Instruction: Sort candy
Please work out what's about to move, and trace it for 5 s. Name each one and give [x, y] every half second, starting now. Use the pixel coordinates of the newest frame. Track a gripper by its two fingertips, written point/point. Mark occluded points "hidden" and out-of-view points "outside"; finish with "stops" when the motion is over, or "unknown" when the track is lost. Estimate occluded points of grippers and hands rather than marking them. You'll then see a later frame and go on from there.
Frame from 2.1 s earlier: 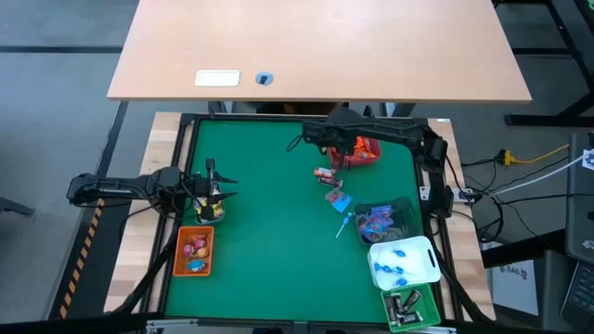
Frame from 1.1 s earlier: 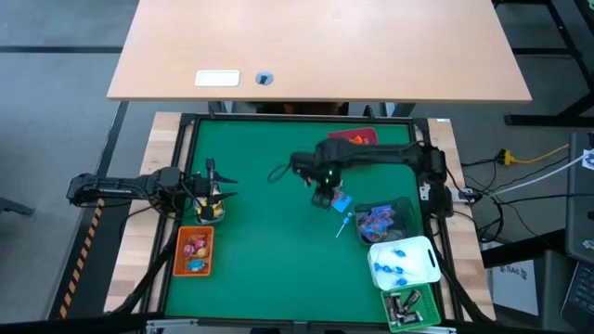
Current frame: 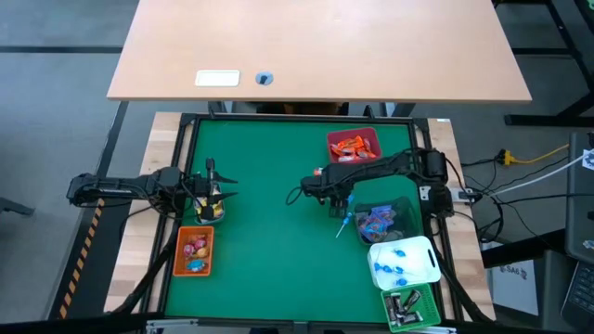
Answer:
blue and pink candy packet: [339, 199] [339, 199] hidden hidden [382, 218] [381, 219] [377, 219] stops
robot's right gripper: [341, 200]/[343, 190] [343, 202]/[343, 200] [336, 193]/[336, 193] [363, 210]/[363, 209] [373, 217]/[373, 217] [375, 220]/[374, 214] [366, 226]/[364, 212] [331, 238]/[326, 226] [336, 236]/[330, 225] [342, 232]/[336, 223] [343, 232]/[337, 224]

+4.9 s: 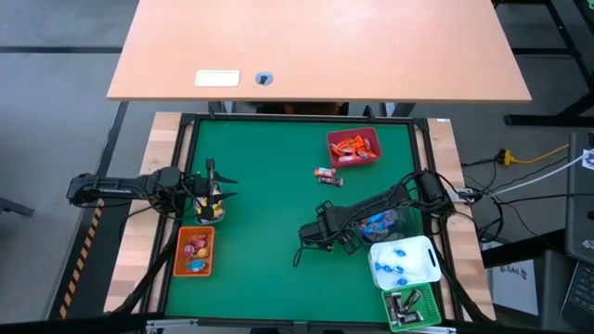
robot's right gripper: [343, 232]/[336, 223] [341, 229]/[340, 229] [332, 231]/[332, 231] [332, 256]/[332, 256] [369, 276]/[369, 276] [397, 262]/[397, 262] [396, 262]/[394, 253] [384, 250]/[384, 241] [360, 214]/[360, 205] [339, 195]/[341, 186] [341, 183]/[347, 169]

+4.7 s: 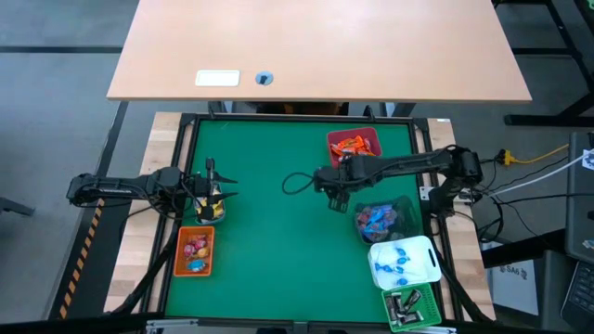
dark brown chocolate bar: hidden [330, 181] [330, 181] [330, 181] [330, 181] [330, 191] [333, 213] hidden hidden hidden hidden
robot's right gripper: [337, 190]/[342, 177] [339, 184]/[346, 172] [332, 185]/[338, 173] [335, 189]/[340, 177] [335, 194]/[339, 184] [337, 193]/[337, 191] [339, 211]/[339, 211] [367, 272]/[367, 272] [415, 310]/[415, 309] [422, 313]/[423, 309] [424, 314]/[426, 304]

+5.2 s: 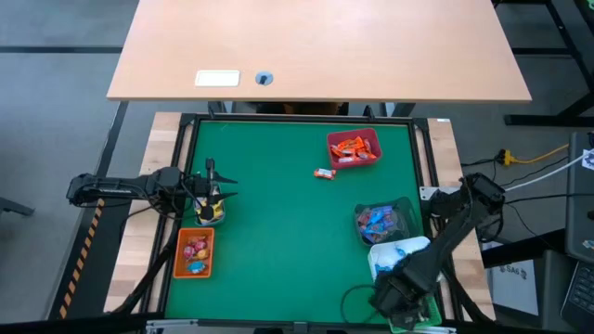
robot's right gripper: [412, 309]/[415, 300] [355, 278]/[355, 269] [313, 217]/[315, 210] [310, 191]/[315, 177] [315, 168]/[320, 152] [316, 170]/[317, 154] [317, 178]/[318, 162] [319, 183]/[319, 169] [319, 180]/[320, 174] [316, 170]/[316, 165] [337, 146]/[337, 141]

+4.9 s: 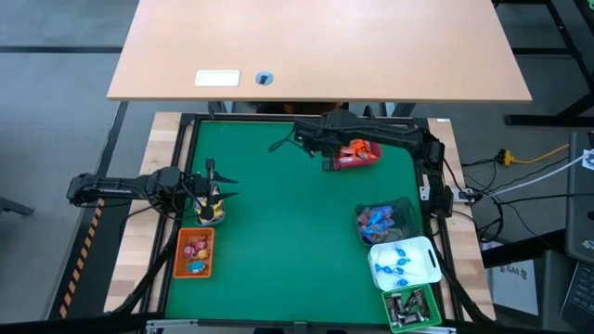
robot's right gripper: [329, 147]/[329, 142] [347, 143]/[347, 137] [350, 145]/[350, 136] [349, 149]/[349, 148] [367, 147]/[367, 146] [397, 168]/[397, 168] [398, 168]/[398, 168] [390, 169]/[390, 169] [375, 180]/[375, 180] [373, 185]/[373, 185] [372, 180]/[372, 180]

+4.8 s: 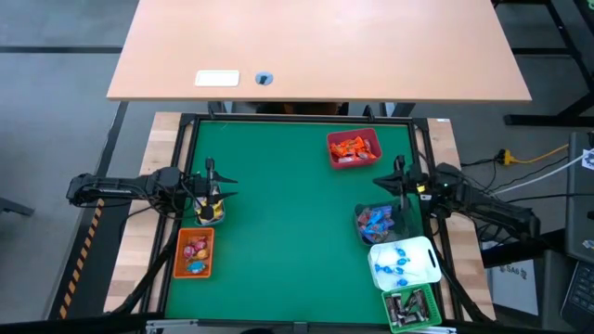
robot's right gripper: [373, 181]/[373, 181] [373, 174]/[373, 174] [372, 169]/[372, 168] [369, 179]/[369, 179] [368, 182]/[368, 182] [367, 185]/[367, 185] [370, 192]/[370, 192] [368, 193]/[368, 193] [368, 191]/[368, 191] [369, 190]/[369, 190] [372, 188]/[372, 188]

